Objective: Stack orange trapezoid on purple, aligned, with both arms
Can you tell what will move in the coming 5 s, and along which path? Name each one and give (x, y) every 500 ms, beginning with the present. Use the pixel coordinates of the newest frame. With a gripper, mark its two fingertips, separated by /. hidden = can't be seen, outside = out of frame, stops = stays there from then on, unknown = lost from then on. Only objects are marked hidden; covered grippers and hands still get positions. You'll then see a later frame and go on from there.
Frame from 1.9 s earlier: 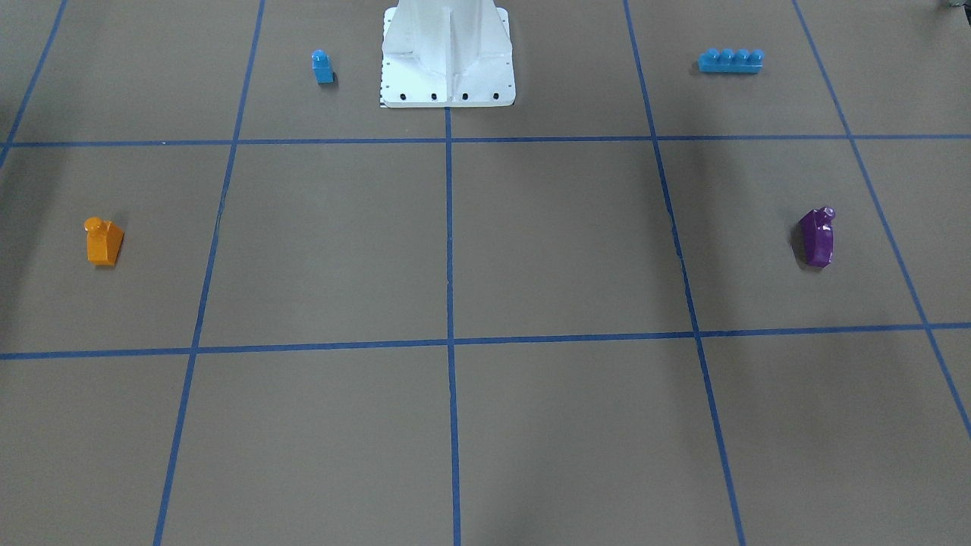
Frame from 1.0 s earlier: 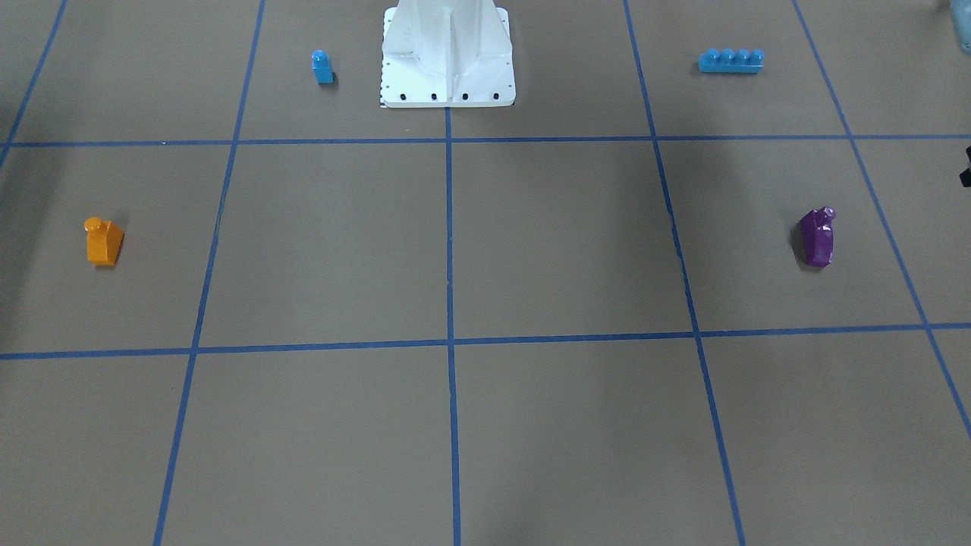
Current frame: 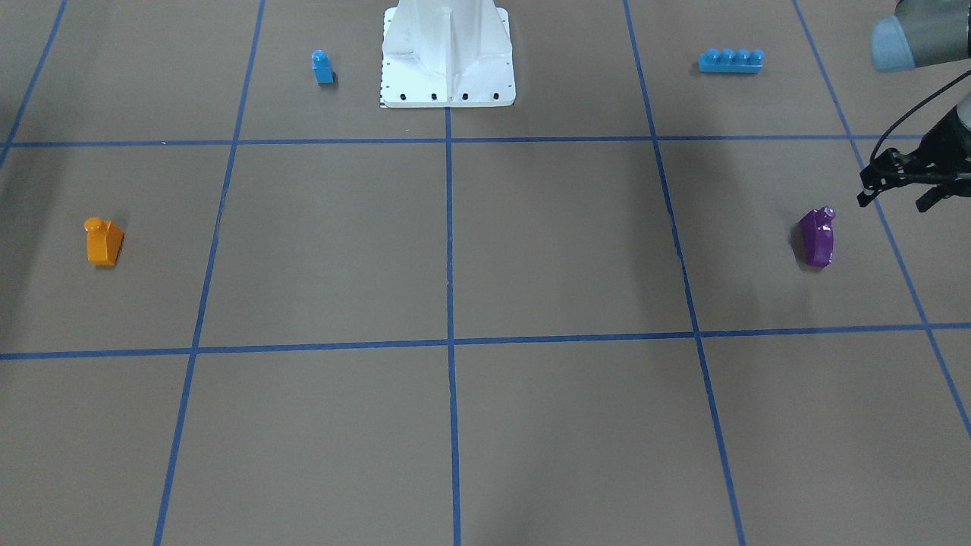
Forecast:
purple trapezoid block: (818, 238) (818, 238) (818, 238) (808, 242) (795, 248) (755, 261) (650, 286) (534, 291) (498, 293) (462, 294) (448, 294)
robot's left gripper: (914, 211)/(859, 205) (861, 225)/(812, 220) (844, 229)/(797, 225) (831, 233)/(801, 231) (815, 235)/(797, 233) (773, 258)/(754, 253) (653, 277)/(630, 270) (514, 284)/(493, 276) (466, 286)/(446, 279) (460, 286)/(441, 279) (461, 294)/(425, 280)

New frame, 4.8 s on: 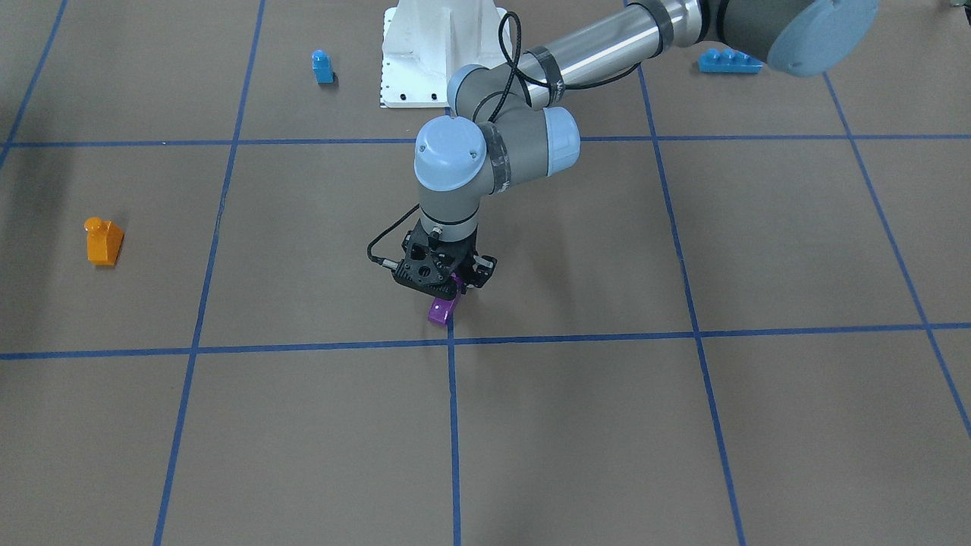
orange trapezoid block: (103, 243) (103, 243) (103, 243) (103, 243) (103, 243) (103, 243) (103, 243) (105, 242) (128, 244) (203, 254) (304, 258)
robot's left gripper: (457, 289)/(435, 281) (476, 309)/(423, 290) (510, 333)/(451, 315) (578, 315)/(511, 301) (657, 303)/(588, 289) (665, 302)/(596, 287) (665, 300)/(596, 285) (666, 300)/(597, 285) (669, 300)/(601, 285) (739, 300)/(670, 285) (874, 304)/(801, 287)
robot's right gripper: outside outside outside (66, 236)/(8, 237) (111, 229)/(56, 230) (125, 232)/(71, 232) (124, 239)/(76, 238) (124, 240)/(85, 240) (124, 236)/(105, 237) (173, 252)/(153, 253) (325, 253)/(303, 250)

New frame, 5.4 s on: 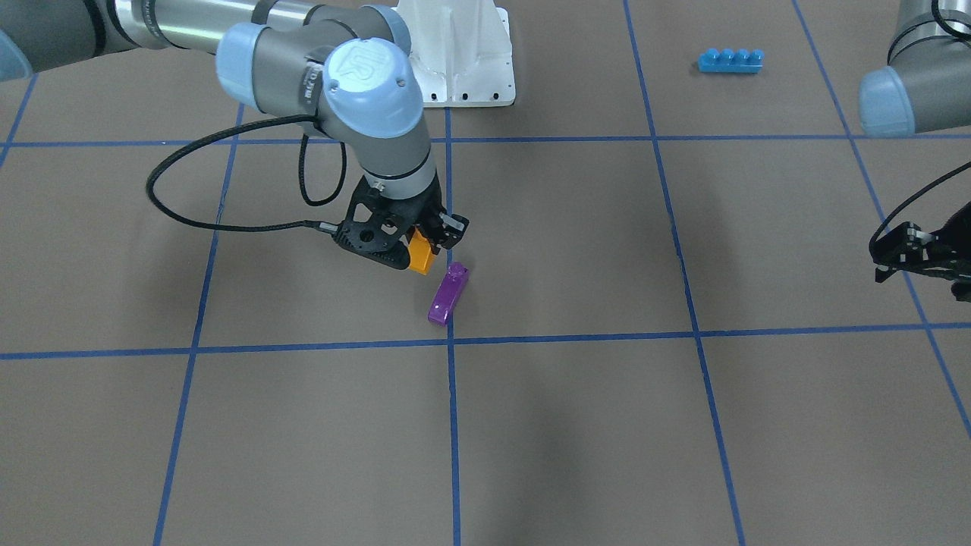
orange trapezoid block: (422, 250) (440, 254) (444, 261) (446, 268) (447, 271) (449, 272) (450, 272) stops
robot's right gripper: (432, 250)/(411, 243) (454, 257)/(436, 247) (455, 266)/(438, 256) (457, 271)/(440, 262) (459, 274)/(441, 265) (459, 275)/(442, 265) (461, 277)/(444, 268) (462, 276)/(445, 267) (462, 279)/(445, 270) (466, 283)/(448, 274) (478, 283)/(443, 268)

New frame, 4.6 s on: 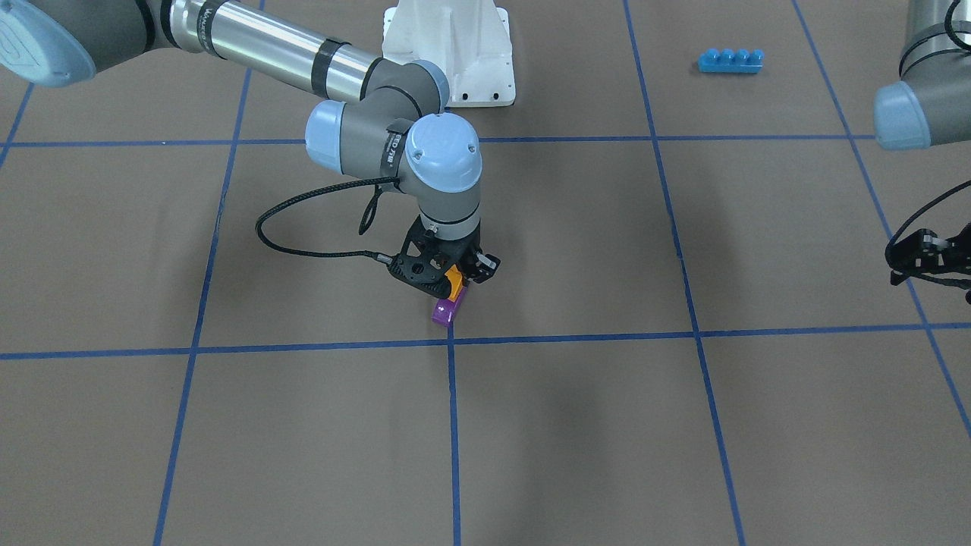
robot's left gripper: (968, 299)/(895, 281) (969, 299)/(896, 282) outside/(909, 280) outside outside outside outside stops
robot's right gripper: (466, 283)/(448, 274) (481, 283)/(441, 266) (486, 273)/(433, 252) (393, 275)/(327, 263) (182, 288)/(109, 287) outside outside outside stops

